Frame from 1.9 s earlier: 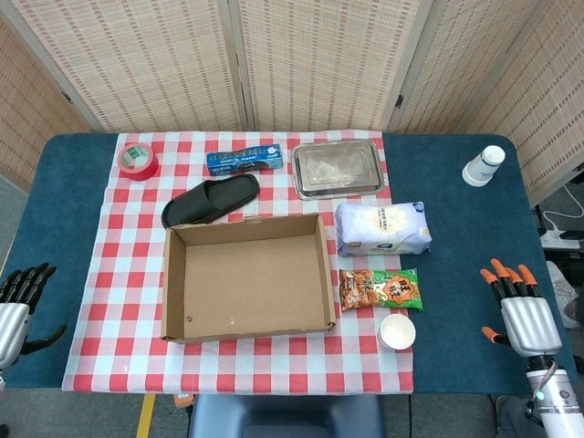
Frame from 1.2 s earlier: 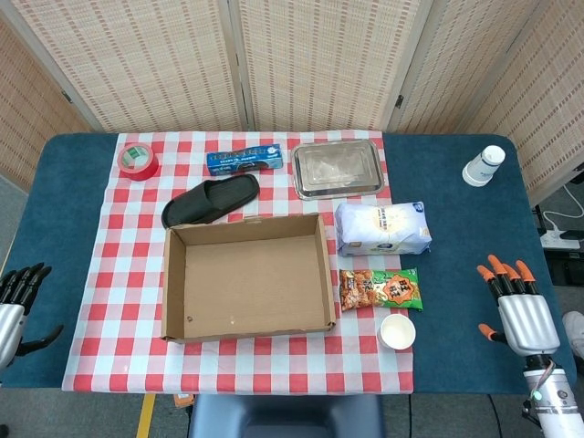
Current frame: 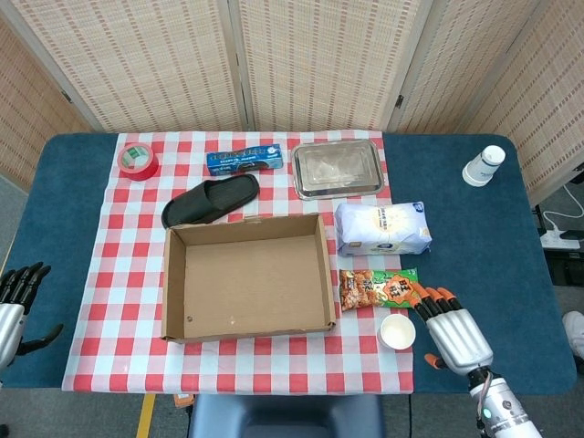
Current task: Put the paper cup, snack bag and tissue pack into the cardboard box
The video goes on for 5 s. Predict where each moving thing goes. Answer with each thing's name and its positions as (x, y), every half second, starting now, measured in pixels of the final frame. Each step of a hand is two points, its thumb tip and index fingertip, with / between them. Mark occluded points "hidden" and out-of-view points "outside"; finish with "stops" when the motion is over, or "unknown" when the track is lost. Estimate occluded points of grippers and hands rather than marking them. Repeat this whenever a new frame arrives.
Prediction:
white paper cup: (396, 332) (396, 332) (396, 332) (396, 332) (397, 329) (401, 314) (356, 276) (289, 267) (251, 293) (239, 312) (237, 300)
right robot hand: (426, 356)/(407, 297) (405, 352)/(383, 297) (396, 353)/(377, 302) (390, 349)/(375, 308) (390, 345)/(379, 310) (392, 328)/(384, 296) (351, 291)/(336, 256) (293, 282)/(264, 239) (290, 284)/(253, 226) (358, 289)/(331, 229) (400, 310)/(386, 254)

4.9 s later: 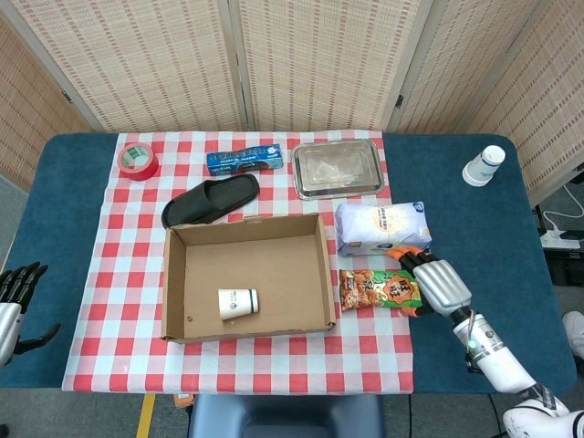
white paper cup: (237, 303) (237, 287) (237, 293) (237, 300) (238, 307) (238, 307) (237, 301) (237, 293) (237, 288) (237, 282) (236, 272)
green and orange snack bag: (380, 289) (380, 289) (380, 289) (380, 291) (382, 292) (384, 288) (373, 271) (312, 249) (263, 274) (256, 303) (256, 308)
right robot hand: (401, 309)/(387, 253) (396, 313)/(381, 261) (392, 312)/(377, 264) (389, 311)/(377, 268) (388, 307)/(381, 273) (389, 301)/(383, 273) (382, 285)/(375, 256) (328, 265)/(316, 232) (279, 278)/(253, 241) (288, 267)/(254, 211) (361, 242)/(338, 181)

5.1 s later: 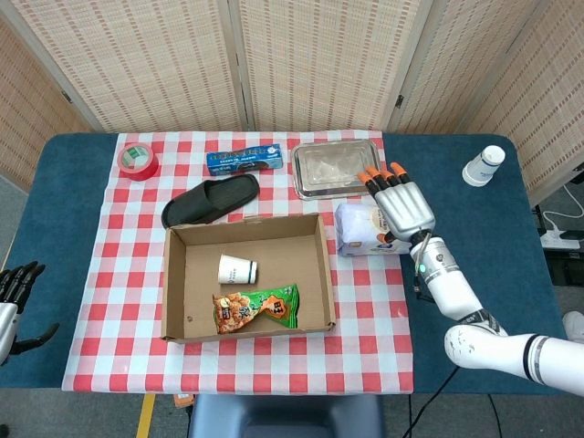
white paper cup: (236, 270) (238, 263) (237, 269) (236, 274) (236, 273) (237, 268) (237, 270) (237, 273) (238, 258) (238, 253) (237, 261)
pale lavender tissue pack: (382, 229) (382, 229) (382, 229) (380, 227) (378, 219) (344, 200) (276, 210) (237, 258) (261, 279) (273, 286) (274, 286)
right robot hand: (379, 237)/(359, 175) (404, 242)/(391, 184) (397, 247)/(380, 194) (387, 246)/(372, 199) (382, 236)/(370, 194) (357, 224)/(341, 176) (298, 237)/(277, 185) (259, 275)/(233, 226) (278, 280)/(243, 222) (371, 276)/(348, 211) (468, 293)/(463, 228)

